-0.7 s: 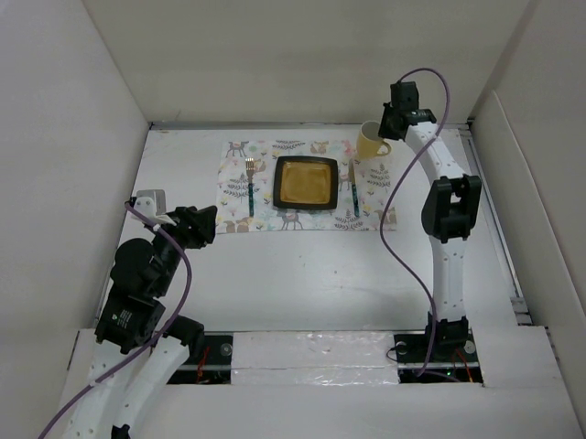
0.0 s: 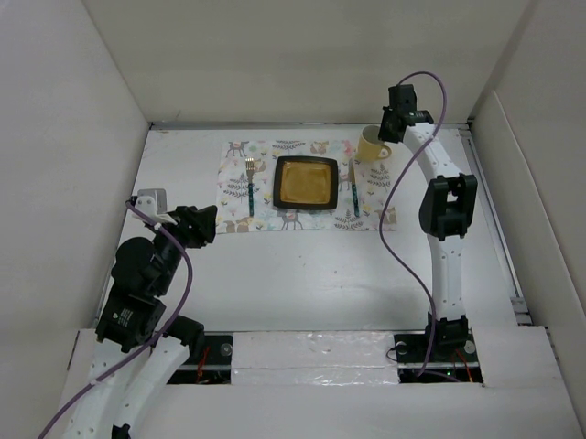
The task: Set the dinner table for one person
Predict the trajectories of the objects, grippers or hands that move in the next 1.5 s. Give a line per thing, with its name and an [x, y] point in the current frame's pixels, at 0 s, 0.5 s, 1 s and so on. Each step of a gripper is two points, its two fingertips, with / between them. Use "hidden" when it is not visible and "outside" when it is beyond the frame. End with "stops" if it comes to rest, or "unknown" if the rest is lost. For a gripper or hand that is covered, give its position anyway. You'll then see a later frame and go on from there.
robot's left gripper: [196, 206]/[215, 205] [195, 205]/[215, 204] [190, 205]/[222, 203] [181, 204]/[215, 203]
robot's right gripper: [386, 138]/[386, 138] [386, 141]/[388, 141] [379, 131]/[402, 137] [397, 140]/[426, 142]

